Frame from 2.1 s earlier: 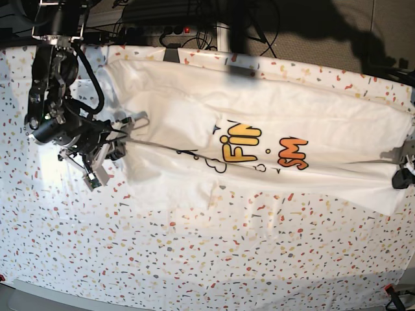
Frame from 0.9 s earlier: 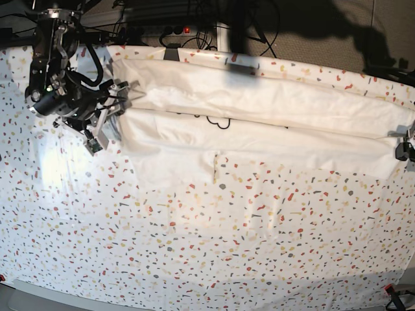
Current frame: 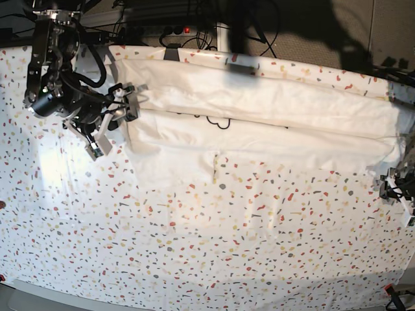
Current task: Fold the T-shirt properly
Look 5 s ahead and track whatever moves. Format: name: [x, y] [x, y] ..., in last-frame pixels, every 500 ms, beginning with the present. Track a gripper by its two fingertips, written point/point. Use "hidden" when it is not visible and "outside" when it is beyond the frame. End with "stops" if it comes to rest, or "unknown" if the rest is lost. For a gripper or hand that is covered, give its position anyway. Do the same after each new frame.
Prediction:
white printed T-shirt: [244, 121] [243, 121] [243, 121] [244, 121] [244, 121] [244, 121] [246, 131] [249, 146] [250, 140] [251, 134] [250, 126]
robot's left gripper: [392, 201]/[378, 197] [386, 179]/[374, 176] [379, 179]/[378, 179] [379, 178]/[378, 177] [378, 180]/[377, 179] [378, 180]/[377, 179] [380, 195]/[379, 195] [380, 220]/[379, 220] [379, 222]/[378, 222] [379, 200]/[379, 200] [386, 174]/[386, 174]
robot's right gripper: [139, 124]/[124, 134] [142, 125]/[127, 134] [144, 137]/[129, 146] [145, 196]/[130, 198] [151, 189]/[138, 190] [147, 184]/[147, 184] [136, 211]/[135, 211] [133, 246]/[132, 246] [139, 232]/[138, 233] [141, 193]/[141, 193] [124, 158]/[124, 158]

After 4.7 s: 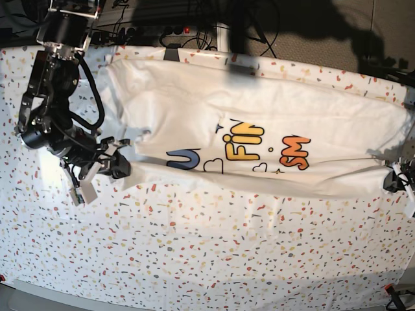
white printed T-shirt: [252, 132] [249, 122] [246, 113] stops
robot's left gripper: [384, 190]/[383, 190] [400, 170]/[399, 170] [397, 144]/[397, 144] [396, 134]/[396, 134] [400, 134]/[397, 132] [409, 151]/[400, 147] outside outside outside/[404, 135] [403, 123]/[393, 131] [398, 134]/[398, 135]
robot's right gripper: [130, 183]/[130, 183] [115, 149]/[114, 150] [124, 125]/[124, 125] [129, 105]/[128, 105] [130, 99]/[126, 101] [140, 105]/[129, 112] [147, 99]/[129, 110] [150, 100]/[133, 112] stops

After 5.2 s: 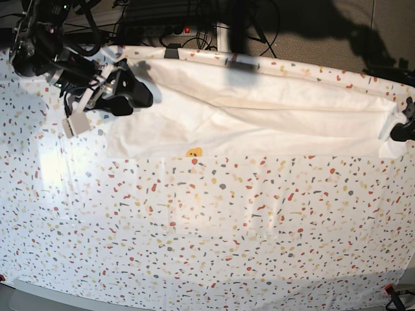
white printed T-shirt: [244, 111] [237, 111] [229, 110] [220, 109] [212, 108] stops
robot's left gripper: [393, 138]/[392, 139] [369, 134]/[368, 134] [323, 130]/[322, 130] [285, 124]/[283, 124] [265, 117]/[264, 116] [263, 121]/[252, 115] [247, 132]/[240, 126] [277, 132]/[268, 125] [263, 114]/[252, 109] [247, 115]/[241, 111] [279, 134]/[272, 129]
robot's right gripper: [148, 111]/[131, 123] [144, 148]/[126, 161] [130, 155]/[111, 166] [130, 153]/[111, 164] [130, 153]/[111, 164] [130, 154]/[111, 165] [126, 178]/[106, 189] stops

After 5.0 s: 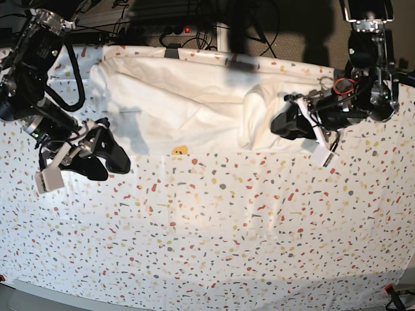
white printed T-shirt: [209, 108] [209, 108] [209, 108] [209, 108] [209, 108] [209, 108] [209, 108] [209, 108] [206, 108] [196, 110] [156, 115]
robot's left gripper: [279, 134]/[272, 129] [264, 122]/[257, 118] [219, 110]/[212, 105] [214, 129]/[206, 122] [258, 168]/[247, 160] [281, 149]/[270, 141] [282, 119]/[271, 111] [291, 118]/[280, 111] [282, 102]/[271, 95] [244, 95]/[236, 88] [223, 111]/[215, 104]
robot's right gripper: [124, 176]/[105, 186] [124, 176]/[105, 186] [124, 176]/[105, 186] [90, 186]/[69, 192] [45, 146]/[21, 148] [74, 126]/[57, 124] [114, 119]/[96, 122] [118, 125]/[109, 127] [113, 126]/[113, 126] [94, 131]/[93, 131] [44, 147]/[43, 147]

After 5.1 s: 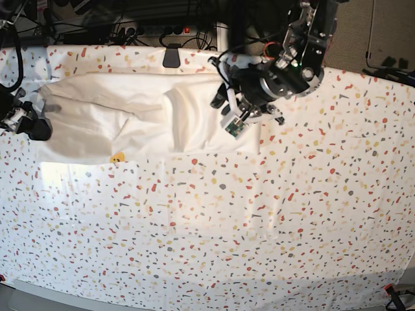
white printed T-shirt: [148, 117] [152, 117] [170, 122] [188, 126] [203, 127] [204, 125] [202, 123] [202, 123] [202, 125] [203, 127] [199, 131]
robot's left gripper: [219, 112]/[211, 105] [237, 148]/[226, 140] [248, 150]/[237, 142] [286, 160]/[274, 155] [300, 163]/[288, 159] [302, 162]/[290, 158] [291, 159]/[278, 156] [184, 98]/[175, 89] [195, 73]/[187, 65] [200, 88]/[194, 80] [203, 111]/[197, 103]
robot's right gripper: [44, 147]/[44, 147] [65, 148]/[64, 148] [109, 173]/[108, 173] [189, 169]/[188, 170] [239, 157]/[238, 158] [246, 153]/[240, 158] [245, 164]/[239, 169] [201, 207]/[193, 212] [172, 188]/[165, 192] [172, 159]/[165, 162] [160, 138]/[154, 141]

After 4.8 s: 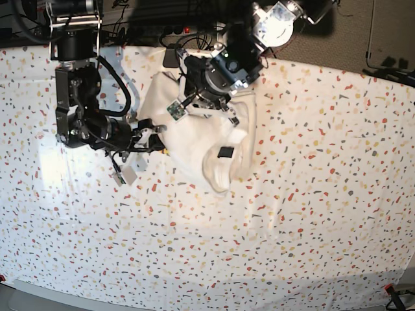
white printed T-shirt: [204, 129] [189, 134] [174, 135] [163, 134] [160, 134] stops
robot's left gripper: [200, 107]/[194, 99] [208, 121]/[202, 112] [209, 130]/[202, 120] [209, 131]/[202, 121] [255, 178]/[248, 170] [240, 186]/[233, 179] [139, 162]/[133, 152] [157, 169]/[150, 161] [112, 161]/[106, 151] [142, 144]/[136, 137] [118, 166]/[112, 156]
robot's right gripper: [168, 142]/[162, 145] [151, 131]/[145, 134] [122, 122]/[115, 125] [131, 107]/[125, 110] [115, 134]/[109, 137] [111, 142]/[104, 145] [95, 160]/[75, 169] [21, 174]/[3, 176] [21, 169]/[3, 171] stops

